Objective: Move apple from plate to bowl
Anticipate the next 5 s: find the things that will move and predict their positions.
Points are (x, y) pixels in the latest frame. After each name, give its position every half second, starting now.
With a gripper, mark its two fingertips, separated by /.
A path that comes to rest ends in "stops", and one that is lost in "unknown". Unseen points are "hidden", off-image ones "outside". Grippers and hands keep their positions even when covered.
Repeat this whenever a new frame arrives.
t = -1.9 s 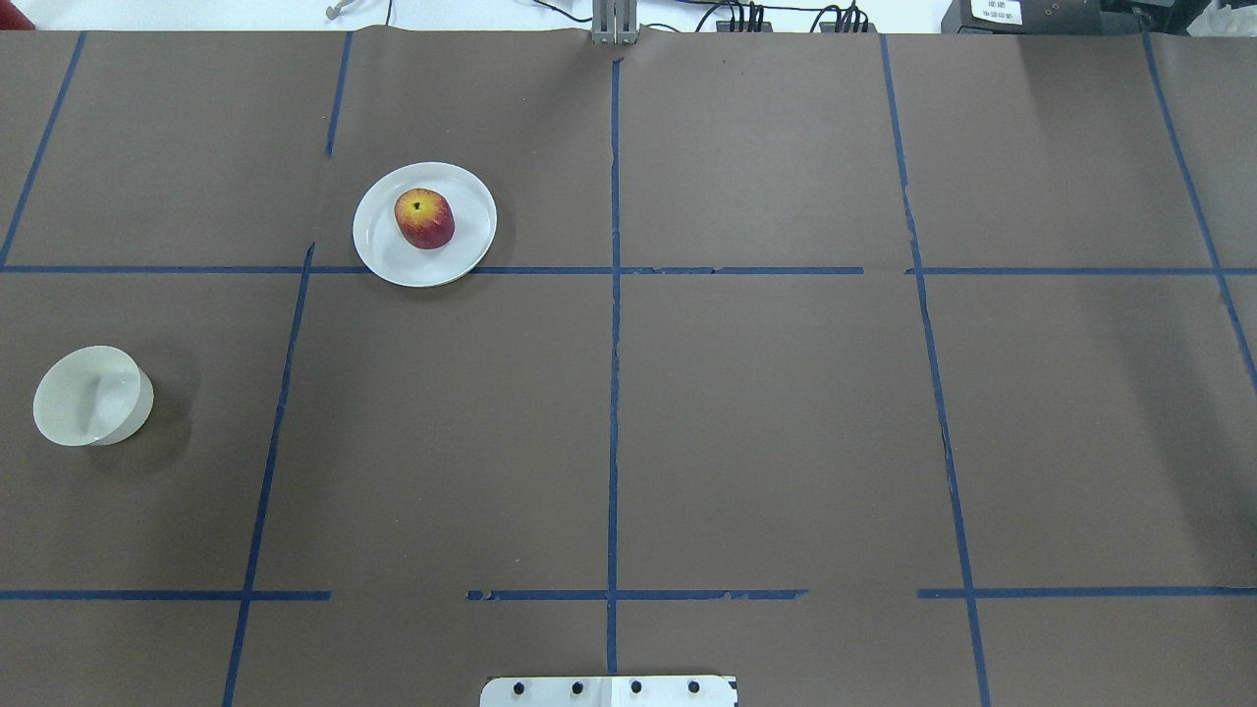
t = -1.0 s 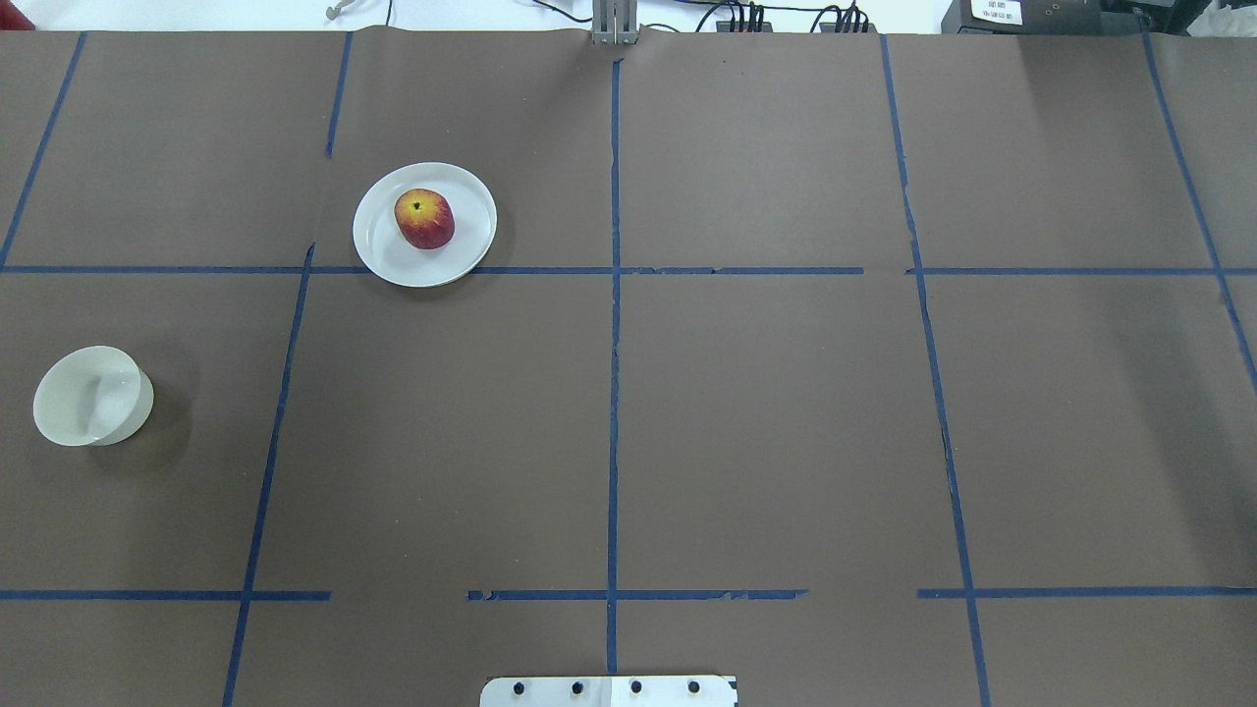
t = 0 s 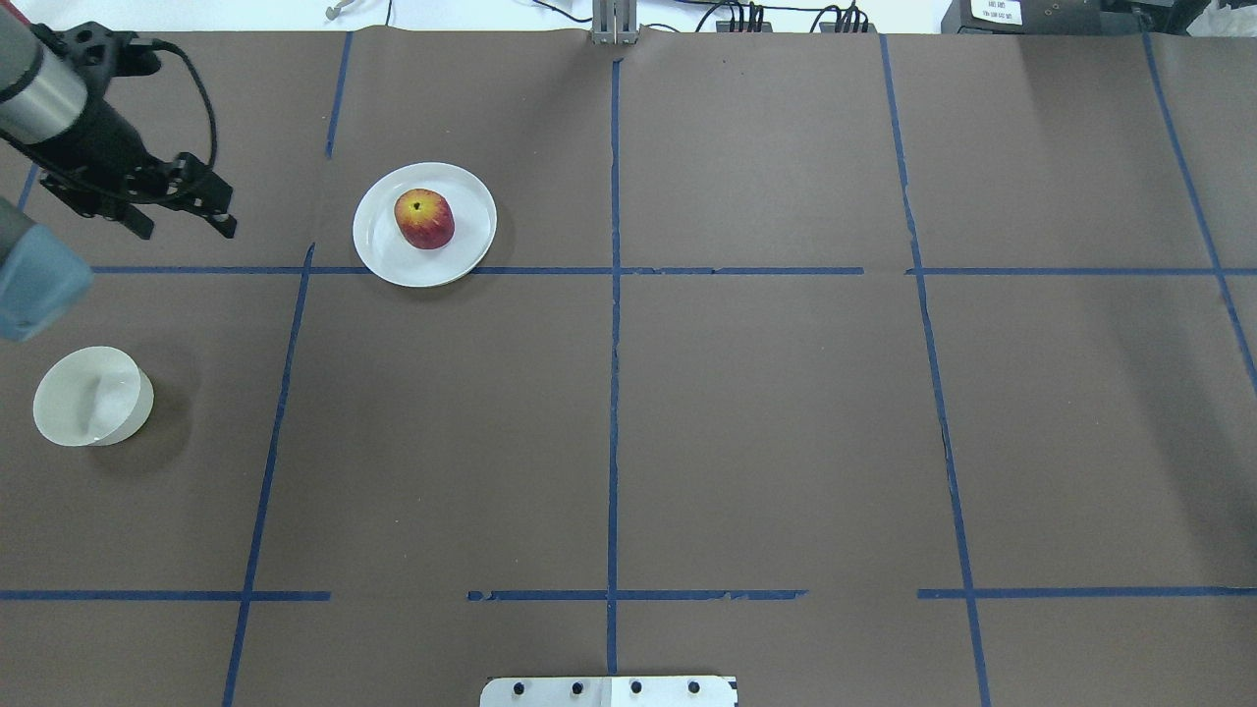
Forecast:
red-yellow apple: (424, 218) (424, 218) (424, 218) (424, 218) (419, 218) (407, 208) (311, 232) (168, 315) (69, 374) stops
robot's left gripper: (257, 238)/(333, 236) (348, 222)/(417, 220) (378, 200)/(445, 200) (389, 214)/(454, 215) (395, 221)/(450, 223) (391, 206)/(442, 207) (300, 223)/(355, 227) (133, 318)/(192, 327) (40, 375)/(98, 385) (52, 373)/(108, 382) (54, 375)/(110, 384)

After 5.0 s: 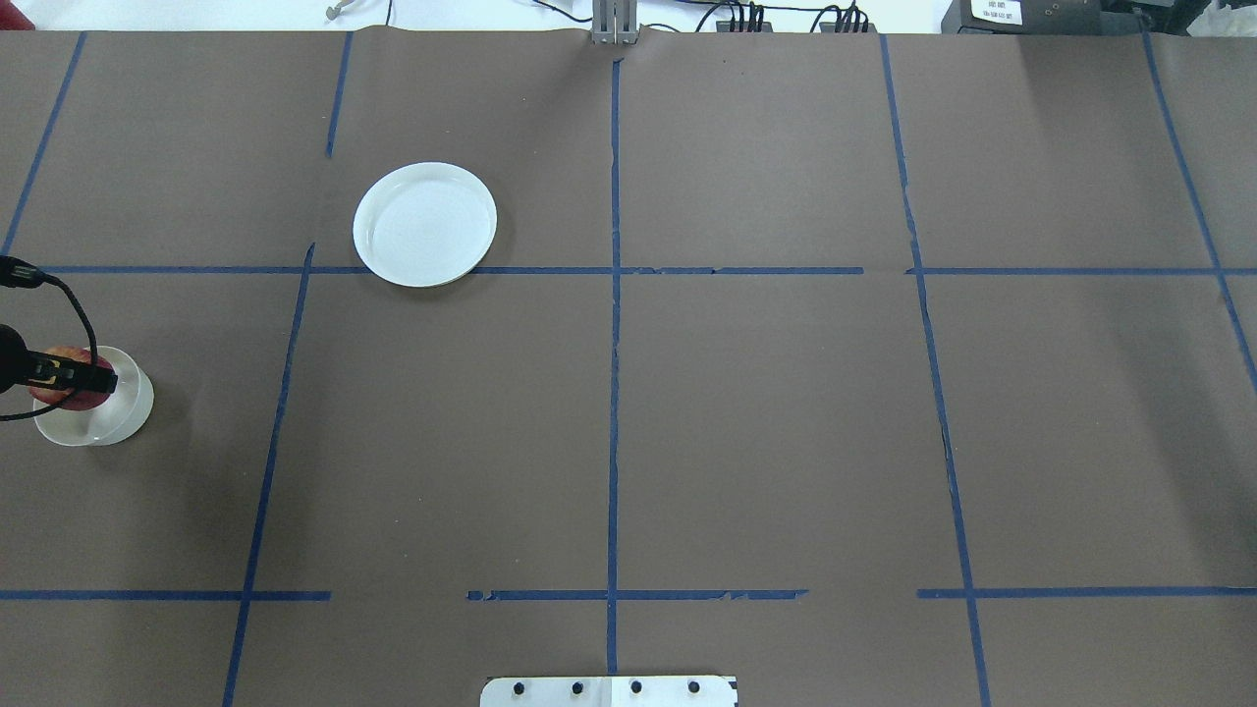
robot's left gripper: (54, 375)/(110, 384) (43, 373)/(116, 386) (6, 354)/(77, 368) outside outside outside outside outside outside outside outside

